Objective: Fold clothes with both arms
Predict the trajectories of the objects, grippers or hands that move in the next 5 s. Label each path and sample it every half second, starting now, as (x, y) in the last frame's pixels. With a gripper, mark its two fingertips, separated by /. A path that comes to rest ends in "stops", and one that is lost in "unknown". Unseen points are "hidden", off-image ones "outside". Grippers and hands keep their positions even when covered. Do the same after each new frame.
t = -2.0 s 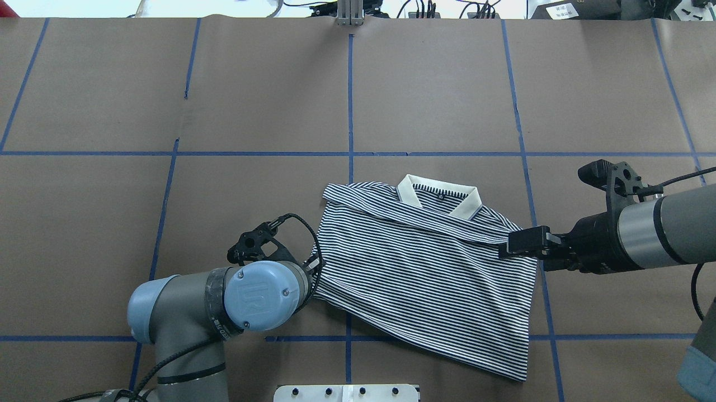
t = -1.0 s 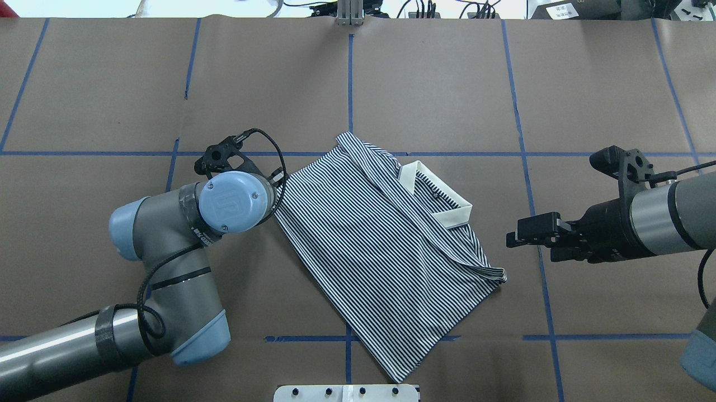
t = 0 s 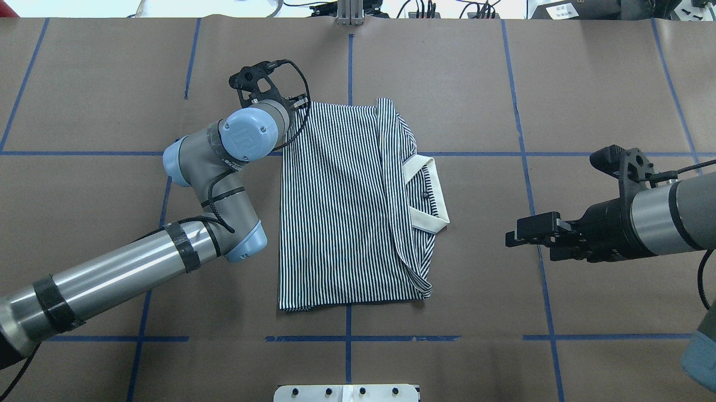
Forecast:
robot's left gripper: (288, 104)/(289, 104) (274, 95)/(283, 93) (259, 96)/(294, 88) (252, 108)/(291, 100) (224, 132)/(266, 123) (204, 151)/(249, 141) stops
robot's right gripper: (505, 240)/(546, 253) (503, 239)/(544, 252) (498, 233)/(538, 245) (471, 223)/(512, 230) (408, 220)/(451, 217) (388, 252)/(430, 244) (391, 263)/(432, 253) (396, 265)/(437, 254) (403, 265)/(442, 254) (427, 256)/(467, 243) (444, 244)/(485, 230)

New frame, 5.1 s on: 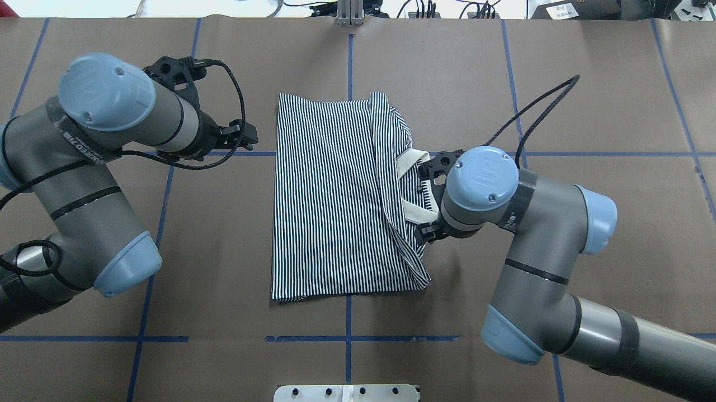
robot's right gripper: (434, 240)/(475, 226) (393, 228)/(432, 213) (393, 245)/(431, 229) (402, 256)/(440, 240) (406, 260)/(444, 243) (402, 263)/(440, 247) (403, 269)/(441, 253) (414, 264)/(452, 248) (444, 261)/(483, 246) (428, 239)/(468, 225) (381, 215)/(420, 201)

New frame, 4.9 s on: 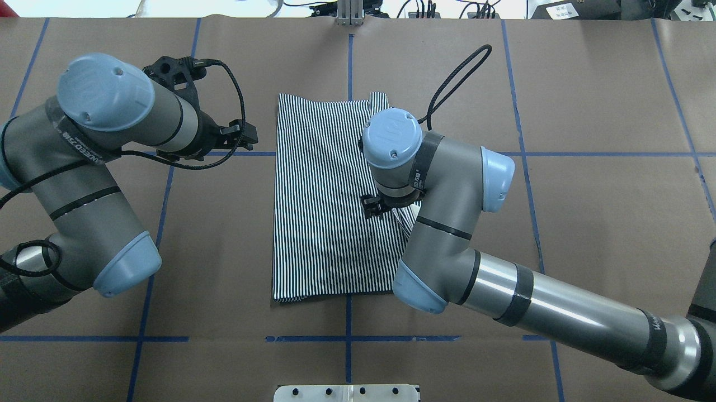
robot's right gripper: (383, 216)/(422, 202) (383, 214)/(421, 201) (393, 215)/(431, 202) (416, 199)/(453, 185) (458, 170)/(496, 154) (397, 150)/(434, 133) (380, 171)/(415, 154) (386, 176)/(420, 158) (403, 165)/(437, 148) (460, 133)/(494, 113) (440, 123)/(478, 107)

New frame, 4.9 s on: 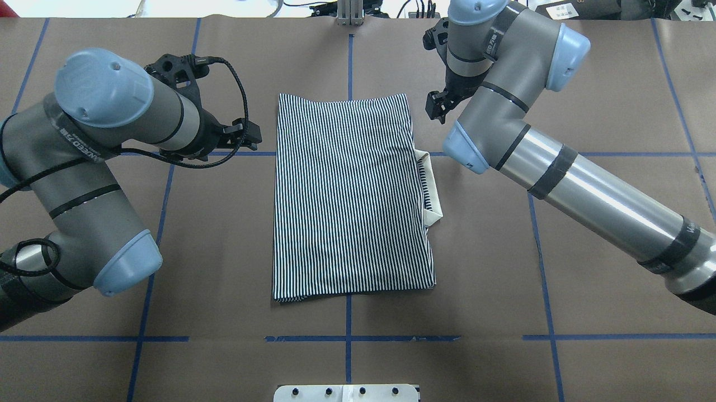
robot's left gripper: (209, 157)/(254, 147) (234, 209)/(276, 187) (262, 283)/(299, 256) (268, 301)/(302, 274) (270, 297)/(300, 273) (283, 288)/(287, 285) (281, 288)/(281, 287) stops
robot's right gripper: (442, 122)/(479, 105) (431, 153)/(473, 148) (413, 183)/(457, 183) (413, 187)/(458, 187) (413, 188)/(458, 188) (416, 190)/(461, 190) (416, 193)/(461, 194) (396, 215)/(439, 228) (379, 254)/(418, 277) (388, 263)/(424, 287) (391, 263)/(427, 286)

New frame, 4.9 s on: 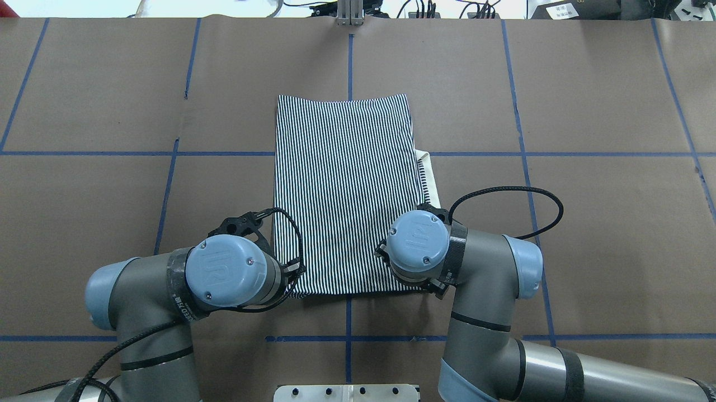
striped shirt with white collar: (351, 199) (351, 199) (351, 199) (351, 199) (351, 200) (350, 206) (346, 220) (343, 223) (344, 207) (346, 198) (346, 186)
robot's left gripper: (279, 284)/(280, 284) (280, 285)/(281, 284) (281, 285)/(282, 285) (281, 285)/(282, 285) (281, 284)/(282, 284) (283, 288)/(283, 287) (281, 319)/(282, 318) (282, 295)/(283, 294) (285, 249)/(286, 248) (271, 184)/(273, 184) (236, 118)/(259, 103)
robot's right gripper: (391, 263)/(427, 287) (391, 263)/(426, 286) (393, 266)/(420, 284) (396, 270)/(410, 279) (396, 270)/(398, 271) (394, 269)/(396, 270) (389, 291)/(391, 292) (391, 277)/(394, 278) (387, 240)/(390, 241) (385, 180)/(387, 182) (384, 117)/(401, 126)

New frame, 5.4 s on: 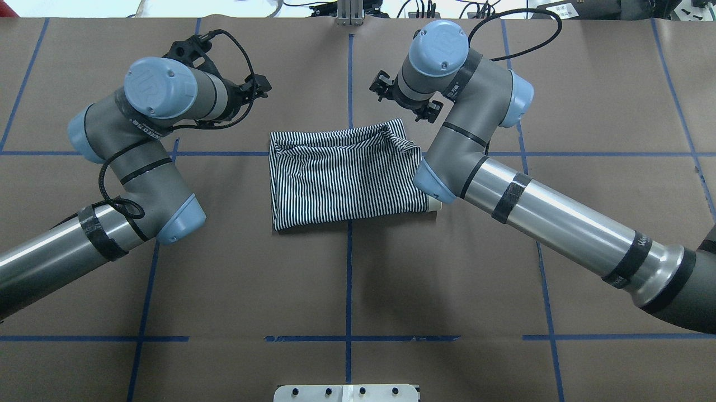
striped shirt with white collar: (347, 178) (347, 178) (348, 178) (355, 170) (365, 159) (375, 148) stops
robot's left gripper: (230, 116)/(263, 95) (231, 121)/(265, 99) (225, 118)/(259, 96) (223, 118)/(257, 95) (223, 117)/(257, 94) (224, 117)/(258, 95) (219, 113)/(254, 91) (145, 70)/(185, 56) outside/(19, 29) outside outside
robot's right gripper: (381, 100)/(414, 118) (367, 119)/(405, 130) (358, 158)/(397, 152) (367, 153)/(403, 142) (397, 123)/(431, 109) (404, 97)/(439, 83) (415, 76)/(451, 63) (495, 63)/(534, 53) (630, 63)/(673, 51) outside outside

